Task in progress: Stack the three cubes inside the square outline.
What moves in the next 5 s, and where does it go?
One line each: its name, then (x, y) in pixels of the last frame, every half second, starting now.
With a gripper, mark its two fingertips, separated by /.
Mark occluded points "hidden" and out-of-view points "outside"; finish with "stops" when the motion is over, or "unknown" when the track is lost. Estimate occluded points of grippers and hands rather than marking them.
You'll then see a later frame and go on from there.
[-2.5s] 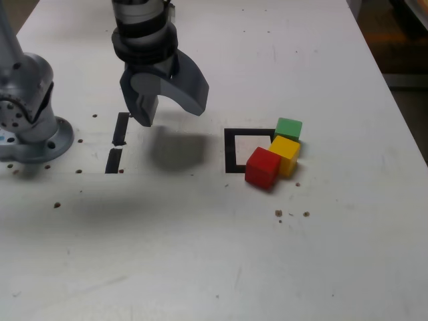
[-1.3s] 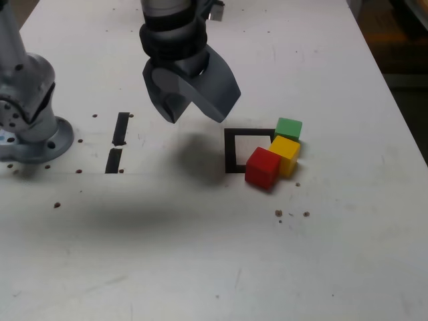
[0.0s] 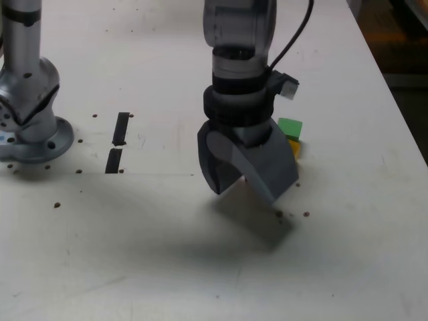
red cube: (263, 168) hidden hidden (263, 168) hidden hidden hidden hidden (236, 132) (260, 133) (255, 131)
yellow cube: (284, 156) (284, 156) (284, 156) (284, 155) (284, 155) (284, 155) (284, 155) (284, 155) (284, 155) (302, 159) (310, 160)
green cube: (288, 135) (288, 135) (288, 135) (288, 135) (288, 135) (288, 135) (288, 135) (288, 135) (288, 135) (295, 136) (300, 137)
gripper: (285, 218)/(235, 190) (256, 215)/(235, 202) (259, 212)/(238, 200) (268, 220)/(222, 192) (284, 214)/(236, 186) (278, 216)/(239, 191) (246, 195)/(238, 190) (213, 168)/(205, 164) (226, 160)/(217, 157) (255, 165)/(246, 162) (250, 149)/(241, 146)

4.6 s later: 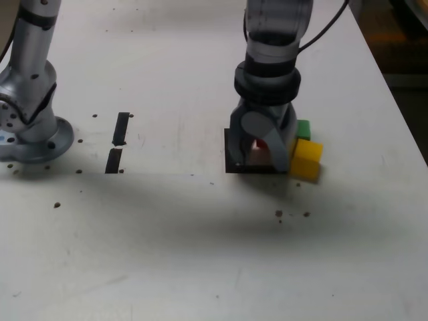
red cube: (266, 134) (253, 130) (243, 129) (250, 135) (256, 141) stops
yellow cube: (306, 160) (311, 160) (315, 160) stops
gripper: (263, 163)/(254, 160) (240, 146)/(231, 143) (245, 163)/(235, 161) (265, 178)/(237, 171) (287, 184)/(234, 170) (250, 141)/(194, 126) (273, 108)/(206, 90) (317, 149)/(249, 123) (345, 186)/(280, 157) (353, 199)/(291, 174) (353, 201)/(292, 178)

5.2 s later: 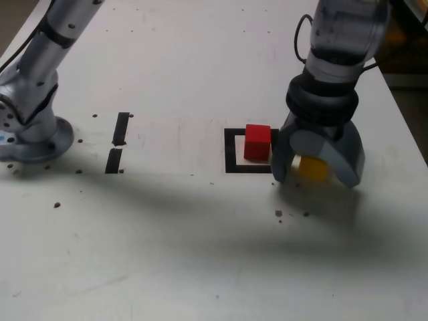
yellow cube: (315, 160) (317, 162) (317, 162) (326, 163) (304, 142) (282, 122) (269, 111) (270, 112) (267, 113) (255, 112) (255, 116)
gripper: (350, 198)/(293, 176) (332, 200)/(301, 189) (312, 192)/(302, 189) (320, 192)/(314, 190) (307, 186)/(302, 184) (277, 152)/(271, 151) (254, 135)/(249, 134) (265, 145)/(260, 144) (267, 140)/(261, 139) (253, 143)/(240, 140) (270, 152)/(240, 144)

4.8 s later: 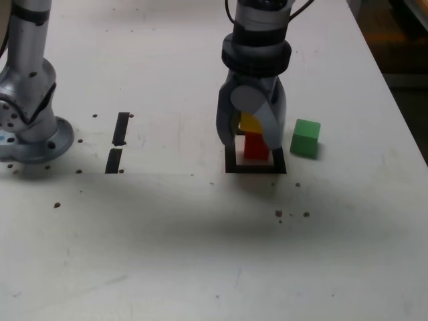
yellow cube: (253, 114) (257, 118) (259, 120) stops
gripper: (263, 149)/(240, 143) (280, 155)/(242, 146) (289, 159)/(241, 146) (277, 127)/(220, 112) (300, 78)/(236, 66) (331, 61)/(264, 43) (349, 95)/(285, 72) (361, 120)/(299, 96) (354, 136)/(295, 113) (351, 147)/(294, 126) (350, 155)/(293, 135)

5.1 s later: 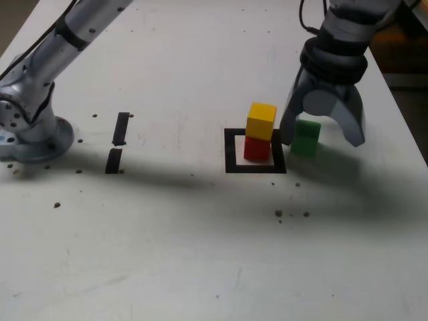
green cube: (306, 138) (313, 140) (321, 142) (328, 144) (328, 144) (325, 142) (323, 95) (297, 77) (256, 86) (264, 90) (266, 94)
gripper: (349, 158)/(293, 138) (353, 166)/(302, 150) (337, 169)/(316, 164) (331, 161)/(315, 157) (324, 158)/(315, 155) (323, 156)/(314, 154) (342, 114)/(331, 112) (289, 72)/(274, 69) (267, 102)/(250, 100) (280, 106)/(260, 104) (292, 111)/(262, 107)

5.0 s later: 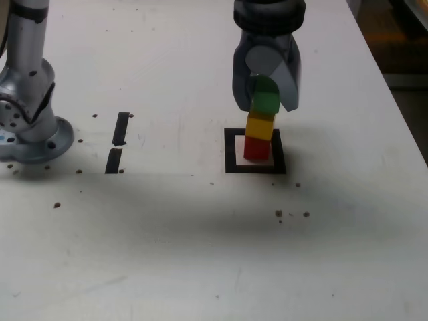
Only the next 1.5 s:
gripper: (292, 111)/(262, 107) (315, 111)/(258, 103) (290, 62)/(230, 55) (218, 71)/(162, 59)

